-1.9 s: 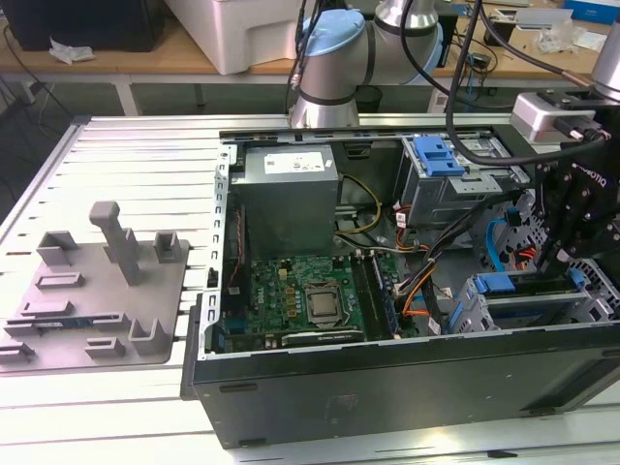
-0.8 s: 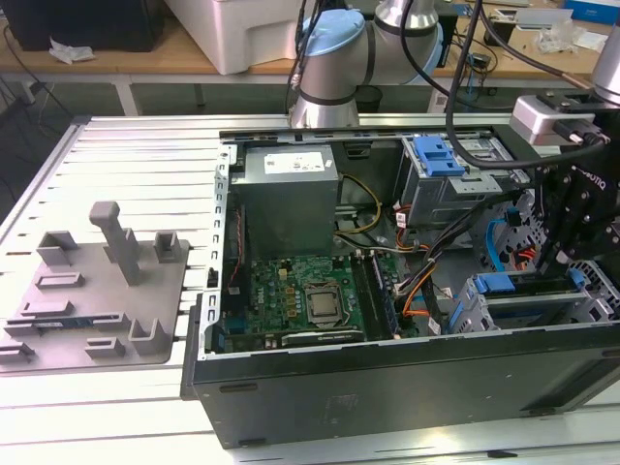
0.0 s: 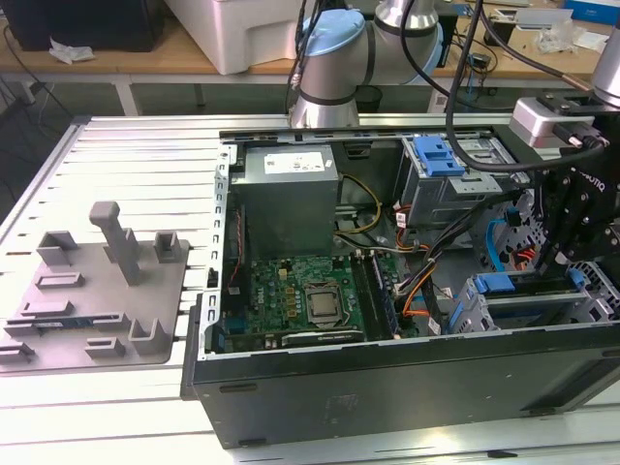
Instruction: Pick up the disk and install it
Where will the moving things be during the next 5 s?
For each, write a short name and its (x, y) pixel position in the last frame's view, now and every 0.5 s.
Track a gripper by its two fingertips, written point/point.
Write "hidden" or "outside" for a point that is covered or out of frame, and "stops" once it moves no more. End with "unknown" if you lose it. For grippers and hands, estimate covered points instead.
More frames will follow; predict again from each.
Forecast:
gripper: (546, 269)/(550, 274) (546, 269)/(549, 274) (546, 269)/(549, 274) (546, 269)/(549, 274) (544, 254)/(561, 276) (549, 244)/(569, 269) (550, 243)/(570, 268) (548, 240)/(568, 263) stops

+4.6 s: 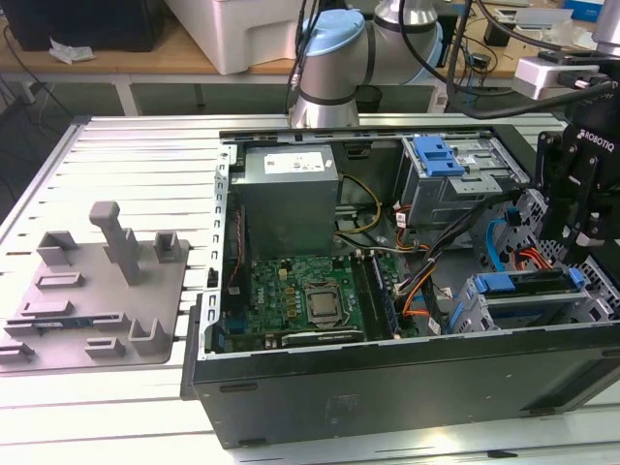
gripper: (549, 240)/(571, 261) (549, 240)/(571, 262) (550, 241)/(571, 262) (550, 241)/(572, 262) (550, 241)/(572, 262) (551, 242)/(572, 263) (552, 243)/(574, 263) (552, 240)/(576, 258) (546, 226)/(569, 241) (549, 222)/(574, 232) (548, 215)/(572, 222)

